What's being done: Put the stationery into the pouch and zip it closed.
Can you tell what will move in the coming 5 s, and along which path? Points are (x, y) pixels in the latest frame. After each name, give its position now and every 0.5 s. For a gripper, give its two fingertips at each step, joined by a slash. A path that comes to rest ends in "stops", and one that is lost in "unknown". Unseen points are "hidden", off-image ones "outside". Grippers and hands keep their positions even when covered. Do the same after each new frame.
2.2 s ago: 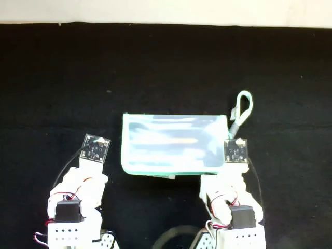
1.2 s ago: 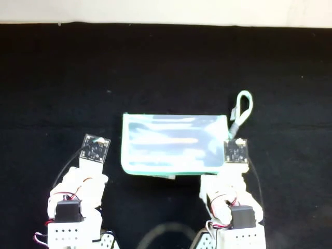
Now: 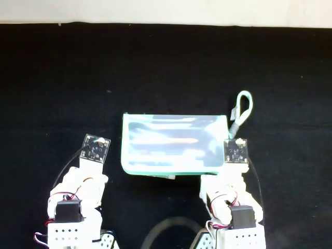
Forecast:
translucent mint zipper pouch: (175, 144) (175, 144) (176, 140) (177, 134) (176, 135) (176, 135) (176, 135) (176, 135) (176, 135) (177, 135) (179, 133)
left gripper: (89, 174)/(93, 175) (88, 169)/(94, 170) (82, 151)/(98, 154) (71, 124)/(101, 129) (69, 113)/(101, 119) (80, 120)/(110, 128) (91, 127)/(119, 137) (95, 130)/(123, 141) stops
right gripper: (216, 169)/(220, 169) (216, 169)/(220, 169) (220, 160)/(226, 159) (230, 153)/(249, 149) (240, 156)/(271, 148) (243, 137)/(273, 135) (247, 119)/(275, 122) (243, 113)/(271, 117) (243, 111)/(266, 114) (251, 105)/(261, 107) (260, 75)/(264, 76)

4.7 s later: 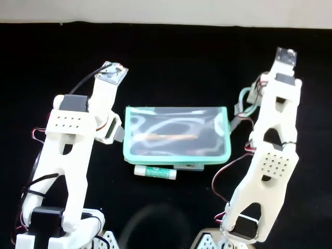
translucent mint zipper pouch: (177, 135) (180, 131) (179, 121) (183, 121) (189, 123) (175, 122) (139, 144) (138, 146) (137, 143) (136, 141) (134, 143)
left gripper: (95, 130)/(123, 141) (95, 130)/(123, 141) (95, 130)/(123, 142) (86, 128)/(115, 138) (74, 126)/(104, 133) (43, 102)/(79, 102) (63, 67)/(101, 74) (81, 63)/(116, 75) (96, 79)/(125, 96) (95, 81)/(125, 100) (90, 81)/(121, 101)
right gripper: (253, 102)/(257, 103) (264, 57)/(269, 58) (253, 23)/(259, 23) (208, 9)/(214, 9) (156, 0)/(163, 0) (114, 0)/(122, 0) (118, 8)/(127, 6) (119, 10)/(128, 7) (119, 11)/(128, 7) (119, 3)/(128, 1) (93, 12)/(102, 8)

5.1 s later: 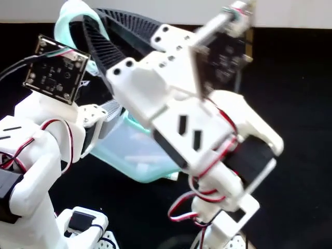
translucent mint zipper pouch: (133, 144) (133, 144) (123, 134) (121, 132) (121, 133) (119, 131) (117, 130) (105, 126) (86, 123) (77, 122) (76, 122)
left gripper: (89, 81)/(120, 101) (87, 91)/(119, 104) (106, 101)/(135, 117) (86, 99)/(114, 113) (79, 89)/(112, 101) (84, 93)/(106, 101) (89, 96)/(100, 101) (73, 97)/(77, 99) (41, 98)/(46, 100) (24, 101)/(29, 102) (22, 104)/(27, 105)
right gripper: (86, 15)/(96, 10) (80, 14)/(90, 9) (83, 10)/(92, 6) (83, 11)/(93, 7) (83, 12)/(93, 8) (86, 18)/(95, 12) (88, 24)/(97, 16) (108, 34)/(117, 28) (143, 35)/(150, 30) (159, 44)/(165, 41) (185, 48)/(191, 46)

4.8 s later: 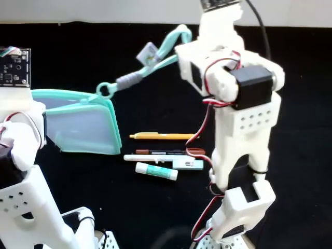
white pen: (160, 158) (160, 158) (160, 158) (160, 158) (160, 158) (160, 158) hidden (157, 163) (165, 99) (152, 45) (85, 38)
green and white glue stick: (157, 171) (157, 171) (157, 171) (157, 171) (157, 171) (157, 171) hidden hidden hidden (162, 68) (149, 133)
light blue eraser: (188, 165) (188, 165) (188, 165) (188, 165) (188, 165) hidden hidden (193, 185) (193, 185) (193, 185) hidden
left gripper: (22, 104)/(27, 105) (22, 105)/(26, 106) (19, 107)/(24, 108) (17, 108)/(22, 109) (17, 107)/(22, 108) (18, 106)/(22, 107) (18, 106)/(22, 107) (18, 106)/(22, 107) (18, 106)/(22, 107) (19, 107)/(23, 108) (21, 107)/(25, 108)
right gripper: (184, 46)/(190, 43) (187, 52)/(192, 49) (167, 77)/(186, 69) (158, 112)/(183, 99) (164, 160)/(183, 142) (163, 186)/(177, 164) (159, 183)/(170, 164) (164, 172)/(173, 163) (167, 116)/(180, 111) (148, 70)/(167, 68) (87, 66)/(103, 61)

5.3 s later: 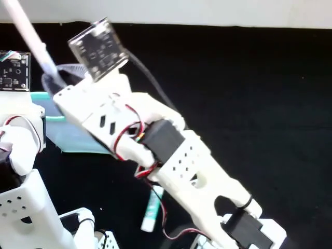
white pen: (35, 44) (27, 59) (26, 62) hidden hidden hidden hidden (82, 142) stops
green and white glue stick: (153, 209) (170, 213) stops
light blue eraser: hidden hidden hidden hidden hidden hidden hidden (193, 185) (193, 185) (192, 166) (185, 131)
right gripper: (46, 74)/(55, 67) (40, 90)/(50, 83) (40, 91)/(50, 84) (47, 100)/(67, 85) (66, 101)/(91, 83) (111, 131)/(131, 113) (156, 161)/(171, 144) (187, 183)/(194, 165) (196, 191)/(193, 174) (191, 171)/(192, 160) (179, 136)/(189, 128)

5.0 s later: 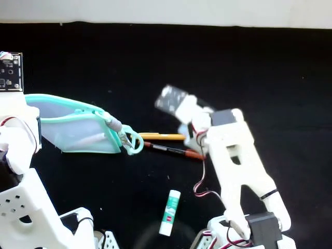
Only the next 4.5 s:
light blue eraser: (189, 135) (124, 73) (69, 68) (46, 85) (50, 99) (49, 108) hidden (73, 140) stops
right gripper: (184, 140)/(193, 132) (119, 83)/(132, 75) (62, 76)/(78, 66) (41, 94)/(54, 83) (46, 109)/(59, 98) (45, 122)/(62, 107) (73, 117)/(95, 101) (146, 95)/(169, 85) (171, 165)/(189, 150) (170, 202)/(183, 185)

